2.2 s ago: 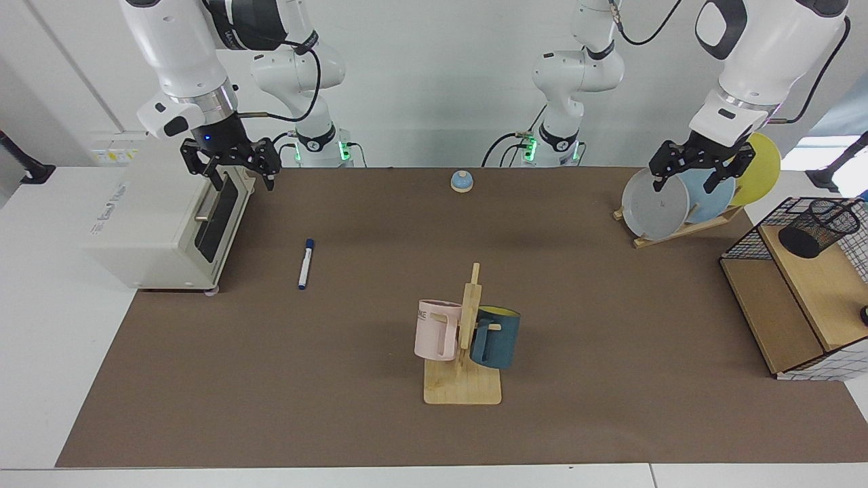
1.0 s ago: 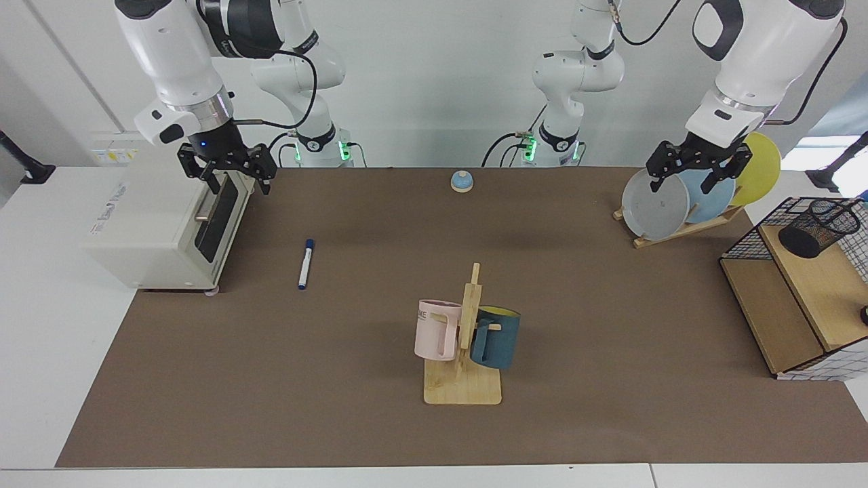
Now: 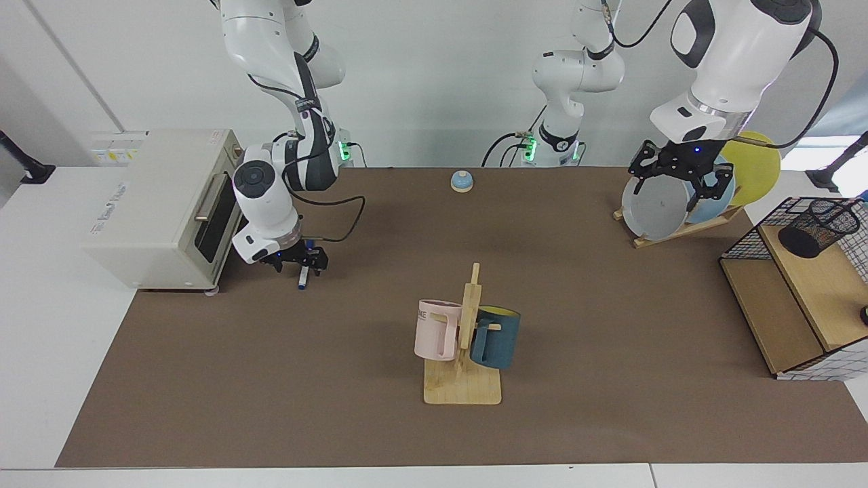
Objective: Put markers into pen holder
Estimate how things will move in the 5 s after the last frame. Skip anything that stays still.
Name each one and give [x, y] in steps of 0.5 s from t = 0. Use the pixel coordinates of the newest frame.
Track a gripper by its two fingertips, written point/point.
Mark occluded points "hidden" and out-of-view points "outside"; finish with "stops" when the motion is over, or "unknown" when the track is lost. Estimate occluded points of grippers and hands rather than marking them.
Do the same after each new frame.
white marker with blue cap: [306, 264] [306, 264] [307, 264] [333, 233] [386, 183] [448, 164] [475, 163] stops
robot's left gripper: [636, 192]/[684, 207] [624, 184]/[670, 202] [585, 174]/[624, 198] [547, 164]/[578, 191] [526, 163]/[554, 189] [487, 152]/[515, 178] [477, 144]/[508, 167] [487, 149]/[515, 174] [487, 157]/[502, 173] [488, 159]/[492, 164] [494, 159]/[498, 164]
robot's right gripper: [279, 271]/[315, 274] [282, 272]/[315, 275] [296, 277]/[303, 277] [315, 250]/[321, 253] [365, 186]/[369, 191] [438, 172]/[440, 178] [452, 173]/[454, 179] [458, 168]/[460, 173] [456, 169]/[459, 174] [455, 169]/[458, 174] [449, 161]/[459, 177]

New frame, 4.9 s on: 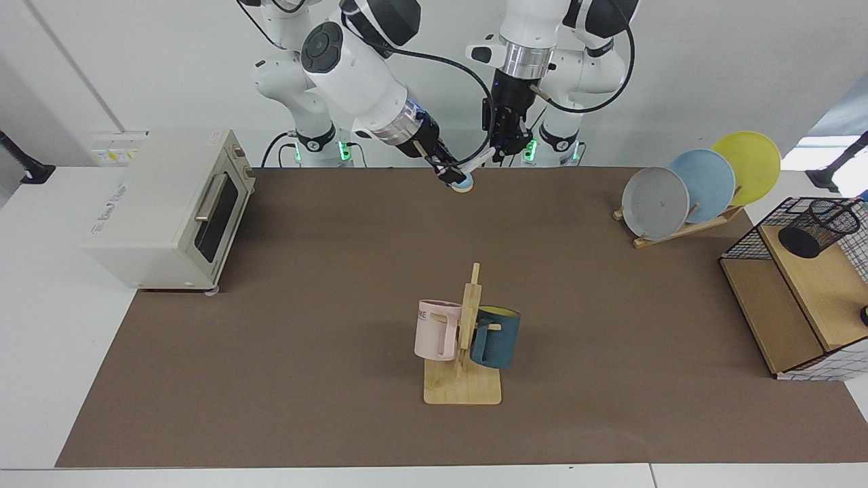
white marker with blue cap: [479, 160] [488, 165] [562, 181] [651, 190] [720, 182] [778, 174] [818, 168] [842, 166] [847, 179] [850, 200] [832, 218]
robot's left gripper: [492, 159]/[496, 164] [497, 159]/[501, 164] [588, 175]/[594, 180] [682, 172]/[689, 175] [727, 163]/[736, 166] [788, 158]/[797, 162] [852, 147]/[860, 151] [867, 157]/outside outside outside [856, 191]/[864, 207]
robot's right gripper: [452, 163]/[459, 176] [410, 156]/[433, 182] [297, 183]/[340, 190] [232, 199]/[282, 194] [226, 198]/[275, 194] [225, 197]/[275, 193] [226, 198]/[275, 194] [225, 198]/[274, 194] [224, 198]/[274, 194] [214, 198]/[263, 195] [215, 198]/[264, 195]

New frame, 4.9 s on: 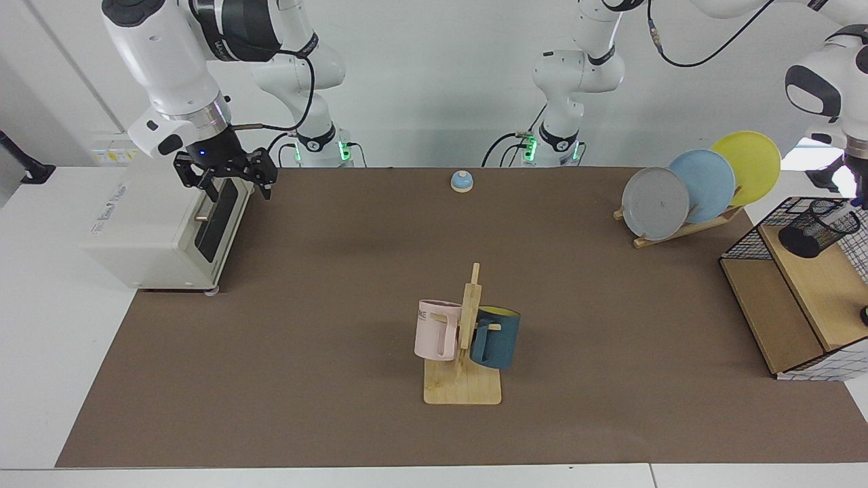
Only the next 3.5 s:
robot's left gripper: [857, 193]/[863, 205] [829, 198]/[854, 230] [755, 228]/[788, 259] [706, 222]/[750, 244] [667, 231]/[711, 242] [664, 217]/[708, 224] [661, 170]/[706, 173] [659, 173]/[703, 169]
robot's right gripper: [215, 198]/[264, 195] [214, 198]/[263, 195] [207, 198]/[256, 196] [210, 198]/[258, 196] [207, 198]/[256, 196] [193, 189]/[241, 189] stops

